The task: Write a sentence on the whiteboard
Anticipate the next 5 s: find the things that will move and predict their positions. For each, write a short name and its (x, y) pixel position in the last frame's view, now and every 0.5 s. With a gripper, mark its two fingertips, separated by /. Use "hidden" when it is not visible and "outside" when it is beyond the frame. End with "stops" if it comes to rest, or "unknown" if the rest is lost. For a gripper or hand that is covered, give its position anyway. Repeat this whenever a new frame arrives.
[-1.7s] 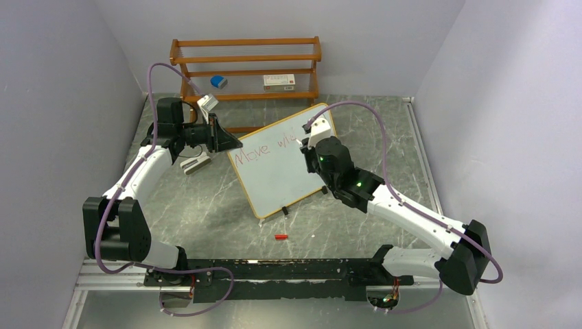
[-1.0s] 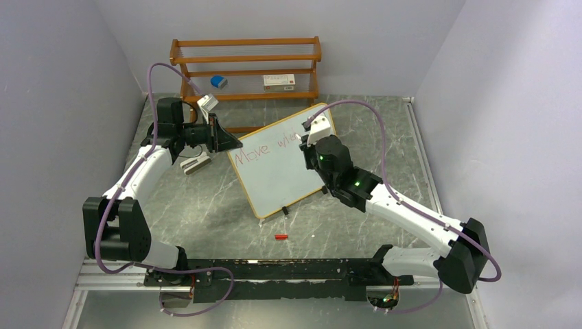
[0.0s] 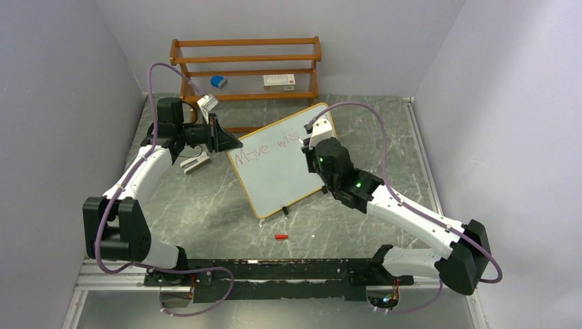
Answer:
white marker with red ink: (306, 145) (307, 147) (307, 149) (304, 155) (298, 164) (286, 185) (272, 213) (264, 212) (259, 205) (255, 200) (252, 198)
robot's right gripper: (307, 149)/(309, 148) (308, 151)/(310, 150) (310, 149)/(312, 148) (306, 158)/(309, 157) (301, 167)/(303, 166) (292, 179)/(295, 178) (277, 198)/(280, 197) (265, 196)/(267, 194) (262, 190)/(264, 189) (262, 186)/(264, 185) (260, 184)/(262, 183)

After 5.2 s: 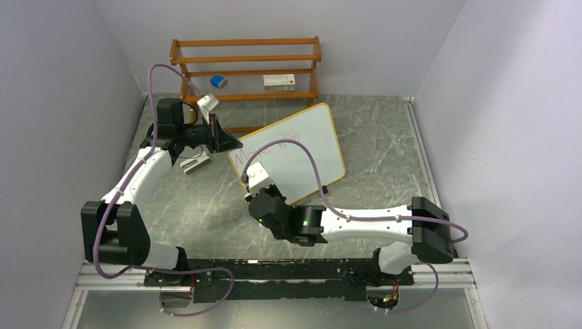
white marker with red ink: (251, 197) (251, 200) (251, 202) (253, 203) (258, 200) (260, 196) (260, 194) stops
robot's right gripper: (258, 184)/(261, 183) (255, 188)/(257, 186) (256, 192)/(258, 190) (262, 193)/(264, 191) (265, 190)/(267, 189) (266, 184)/(268, 183) (264, 186)/(267, 184) (266, 189)/(268, 188) (270, 189)/(272, 188) (271, 185)/(273, 184) (268, 183)/(270, 182)

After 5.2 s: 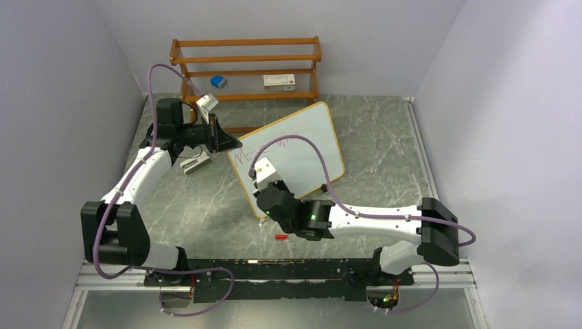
white marker with red ink: (258, 190) (259, 190) (261, 190) (265, 187) (268, 184) stops
robot's right gripper: (266, 183)/(269, 182) (264, 184)/(266, 182) (264, 185)/(266, 184) (274, 181)/(276, 179) (274, 179)/(276, 178) (273, 179)/(275, 178) (276, 183)/(278, 182) stops

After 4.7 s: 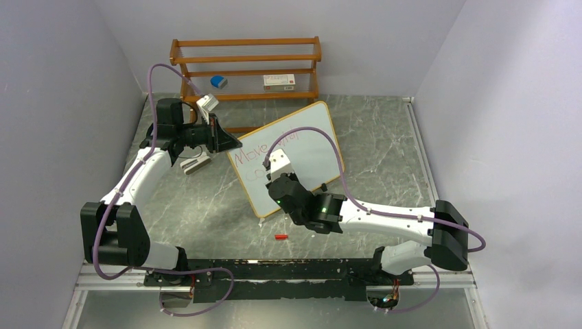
white marker with red ink: (270, 182) (271, 183) (279, 177) (279, 173) (277, 173) (277, 176) (275, 183) (274, 185) (275, 180) stops

